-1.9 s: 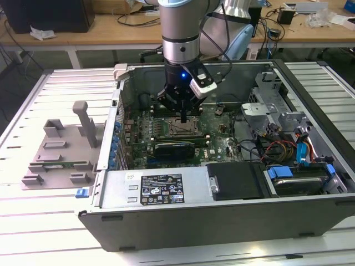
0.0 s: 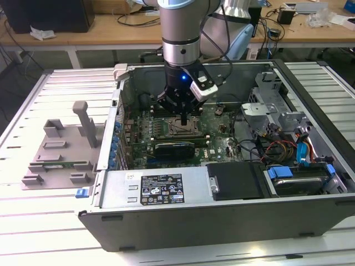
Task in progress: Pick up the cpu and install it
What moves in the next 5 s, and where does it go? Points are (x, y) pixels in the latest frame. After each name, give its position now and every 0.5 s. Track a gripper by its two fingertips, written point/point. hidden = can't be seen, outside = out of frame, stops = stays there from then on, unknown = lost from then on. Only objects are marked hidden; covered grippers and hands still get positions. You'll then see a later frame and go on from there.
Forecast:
gripper: (184, 124)/(184, 124) (184, 125)/(184, 125) (184, 127)/(184, 127) (183, 129)/(183, 129) (181, 130)/(181, 130) (180, 130)/(180, 131) (179, 131)/(179, 131) (178, 131)/(178, 131) (175, 131)/(175, 131) (174, 134)/(174, 134) (173, 134)/(173, 134)

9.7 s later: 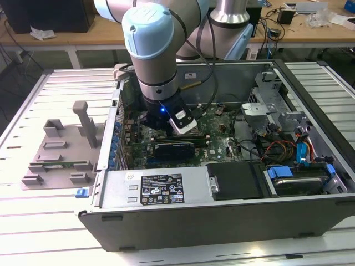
gripper: (170, 133)/(170, 133) (170, 133)/(170, 133) (170, 133)/(169, 133) (170, 127)/(169, 127) (174, 125)/(174, 125) (176, 125)/(176, 125) (176, 125)/(176, 125) (175, 126)/(175, 126) (175, 127)/(175, 127) (174, 129)/(174, 129) (171, 132)/(171, 132)

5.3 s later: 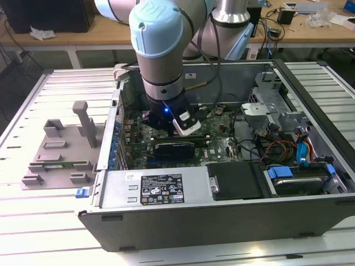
gripper: (171, 134)/(171, 134) (171, 135)/(171, 135) (170, 134)/(170, 134) (169, 134)/(169, 134) (168, 133)/(168, 133) (167, 133)/(167, 133) (167, 133)/(167, 133) (167, 129)/(167, 129) (167, 131)/(167, 131) (175, 133)/(175, 133) (178, 128)/(178, 128)

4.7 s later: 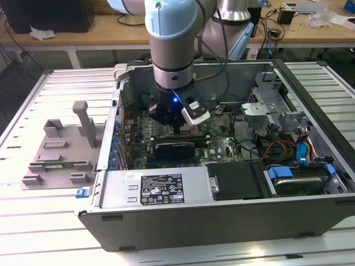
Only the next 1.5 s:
gripper: (177, 131)/(177, 131) (180, 127)/(180, 127) (183, 123)/(183, 123) (185, 119)/(185, 119)

